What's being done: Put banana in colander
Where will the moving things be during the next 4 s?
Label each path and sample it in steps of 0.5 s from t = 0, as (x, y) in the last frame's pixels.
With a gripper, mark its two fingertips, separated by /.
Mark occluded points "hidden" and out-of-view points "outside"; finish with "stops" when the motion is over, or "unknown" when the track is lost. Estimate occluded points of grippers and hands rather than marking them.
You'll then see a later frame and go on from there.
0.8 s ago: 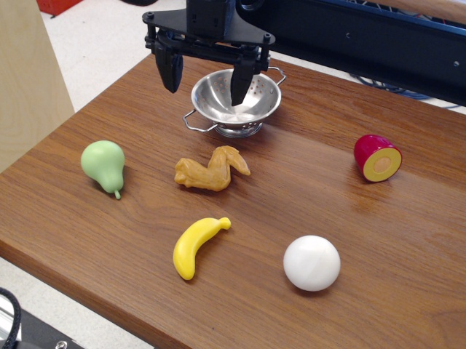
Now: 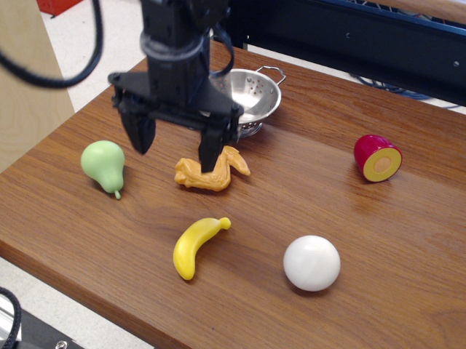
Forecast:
yellow toy banana: (195, 243) (195, 243) (195, 243) (196, 248) (211, 210) (239, 113) (234, 77) (234, 95) (234, 112)
black robot gripper: (143, 153)/(207, 172) (160, 196)/(222, 219) (167, 232)/(225, 261) (171, 252)/(213, 275) (193, 221)/(223, 232) (220, 128)/(254, 130) (214, 83)/(250, 80) (206, 71)/(253, 68) (199, 60)/(257, 56)

